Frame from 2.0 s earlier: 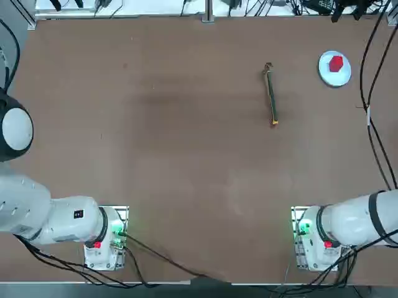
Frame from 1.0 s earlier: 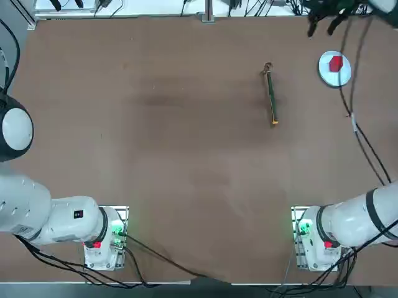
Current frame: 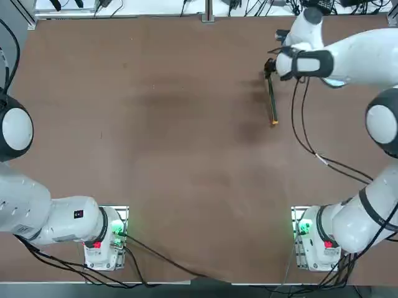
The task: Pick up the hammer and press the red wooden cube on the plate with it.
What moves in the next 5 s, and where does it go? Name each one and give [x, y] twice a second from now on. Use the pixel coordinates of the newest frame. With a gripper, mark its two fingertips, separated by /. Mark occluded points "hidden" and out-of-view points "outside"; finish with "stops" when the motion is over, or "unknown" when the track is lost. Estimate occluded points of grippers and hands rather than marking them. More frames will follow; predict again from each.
small hammer with green handle and orange end: [271, 94] [271, 94] [271, 94] [279, 84] [289, 70] [329, 63] [356, 71] [359, 71] [354, 68] [356, 64] [351, 74]
right gripper: [266, 78]/[280, 79] [263, 84]/[277, 85] [265, 87]/[274, 87] [274, 80]/[281, 80] [284, 70]/[292, 70] [323, 60]/[330, 60] [349, 67]/[356, 66] [352, 67]/[359, 65] [348, 64]/[354, 63] [349, 60]/[356, 58] [343, 71]/[351, 70]

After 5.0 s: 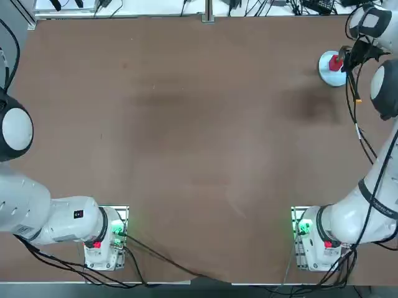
small hammer with green handle and orange end: [351, 74] [359, 60] [354, 69] [348, 64] [328, 57] [291, 60] [271, 73] [268, 81] [268, 87] stops
right gripper: [343, 71]/[351, 70] [349, 57]/[357, 55] [346, 66]/[353, 65] [340, 61]/[347, 59] [320, 54]/[327, 52] [284, 58]/[291, 56] [266, 73]/[274, 72] [264, 81]/[272, 81] [264, 87]/[272, 87] [261, 81]/[274, 82] [267, 64]/[284, 66]

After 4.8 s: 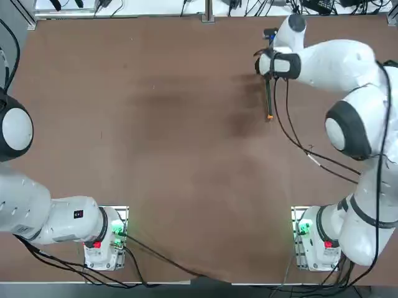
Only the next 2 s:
right gripper: [257, 74]/[274, 77] [276, 53]/[293, 55] [294, 33]/[312, 32] [314, 17]/[333, 15] [340, 14]/[360, 12]

